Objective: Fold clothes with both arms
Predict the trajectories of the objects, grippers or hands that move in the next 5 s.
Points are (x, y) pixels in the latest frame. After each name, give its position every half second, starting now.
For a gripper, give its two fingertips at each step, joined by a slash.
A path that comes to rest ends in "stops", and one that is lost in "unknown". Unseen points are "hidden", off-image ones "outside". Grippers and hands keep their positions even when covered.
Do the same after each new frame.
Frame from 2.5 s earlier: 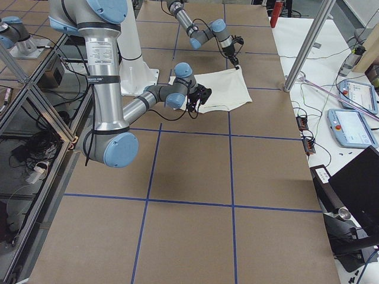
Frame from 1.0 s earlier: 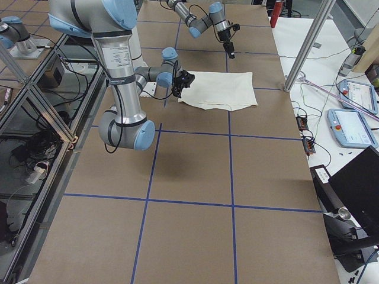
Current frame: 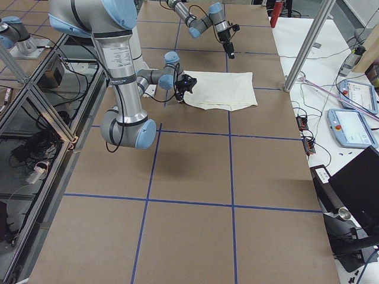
cream cloth garment: (217, 91) (218, 91) (218, 91) (217, 91) (217, 91) (217, 91) (216, 90) (211, 89) stops
robot's left gripper: (231, 59)/(233, 59) (231, 59)/(233, 60) (231, 59)/(233, 60) (225, 60)/(228, 60) (192, 67)/(195, 69) (183, 71)/(186, 72) (181, 73)/(183, 74) (180, 69)/(181, 69) (174, 57)/(174, 57) (194, 51)/(195, 51) (207, 58)/(207, 58)
robot's right gripper: (191, 94)/(184, 102) (190, 98)/(185, 103) (188, 100)/(188, 101) (187, 97)/(187, 97) (185, 96)/(185, 96) (185, 96)/(185, 96) (185, 95)/(185, 96) (183, 94)/(183, 95) (175, 84)/(175, 84) (192, 78)/(191, 79) (208, 86)/(207, 87)

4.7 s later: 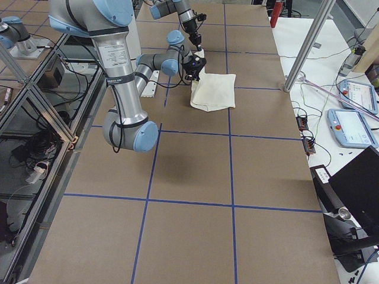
cream cloth garment: (210, 89) (213, 90) (217, 91) (221, 92) (224, 93) stops
robot's left gripper: (200, 52)/(201, 52) (211, 61)/(212, 61) (224, 65)/(224, 65) (236, 68)/(237, 68) (236, 63)/(238, 63) (233, 60)/(235, 60) stops
robot's right gripper: (199, 80)/(199, 81) (212, 88)/(211, 89) (224, 93)/(223, 94) (235, 101)/(234, 102) (244, 90)/(239, 99) (239, 86)/(233, 98) (239, 87)/(236, 98) (237, 89)/(237, 99) (235, 92)/(236, 99) (236, 96)/(236, 98) (244, 98)/(244, 98)

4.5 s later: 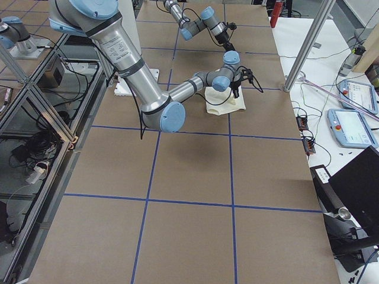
robot's left gripper: (234, 58)/(236, 59) (234, 58)/(236, 59) (234, 58)/(236, 59) (234, 58)/(236, 59) (234, 59)/(236, 59) (233, 59)/(236, 59) (233, 59)/(236, 59) (233, 59)/(235, 59) (233, 59)/(235, 60) (233, 60)/(235, 60) (228, 68)/(230, 68)
robot's right gripper: (236, 97)/(236, 98) (245, 97)/(245, 98) (252, 98)/(252, 98) (253, 99)/(254, 102) (245, 87)/(249, 98) (240, 95)/(236, 106) (244, 101)/(235, 108) (244, 100)/(238, 105) (241, 101)/(236, 104) (239, 102)/(239, 102) (248, 101)/(248, 101)

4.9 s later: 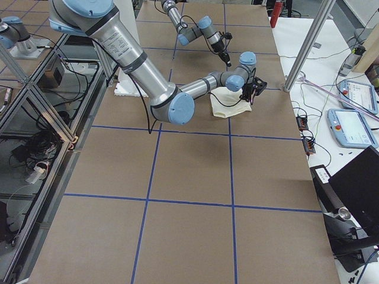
robot's left gripper: (228, 67)/(230, 67) (225, 75)/(225, 75) (220, 80)/(220, 80) (214, 81)/(214, 81) (209, 83)/(209, 83) (203, 83)/(203, 83) (200, 79)/(200, 79) (207, 75)/(207, 74) (214, 74)/(214, 74) (219, 82)/(219, 82) (219, 83)/(219, 83)
robot's right gripper: (248, 101)/(248, 101) (250, 102)/(250, 102) (250, 102)/(250, 102) (250, 101)/(250, 101) (250, 102)/(250, 102) (251, 102)/(251, 102) (253, 105)/(252, 105) (262, 101)/(254, 109) (256, 96)/(247, 106) (251, 95)/(242, 106) (251, 95)/(243, 106)

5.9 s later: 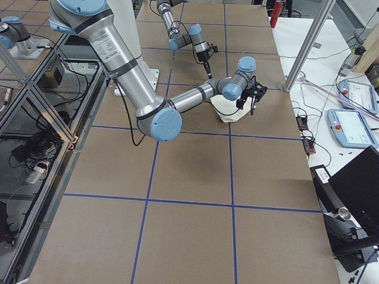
robot's left gripper: (211, 79)/(211, 79) (211, 60)/(211, 60) (222, 31)/(222, 31) (229, 3)/(229, 3) outside outside outside outside outside outside outside
robot's right gripper: (250, 98)/(242, 109) (244, 104)/(236, 116) (241, 127)/(237, 143) (230, 158)/(233, 178) (219, 177)/(224, 198) (215, 180)/(220, 201) (212, 182)/(216, 204) (210, 182)/(214, 203) (211, 178)/(214, 198) stops

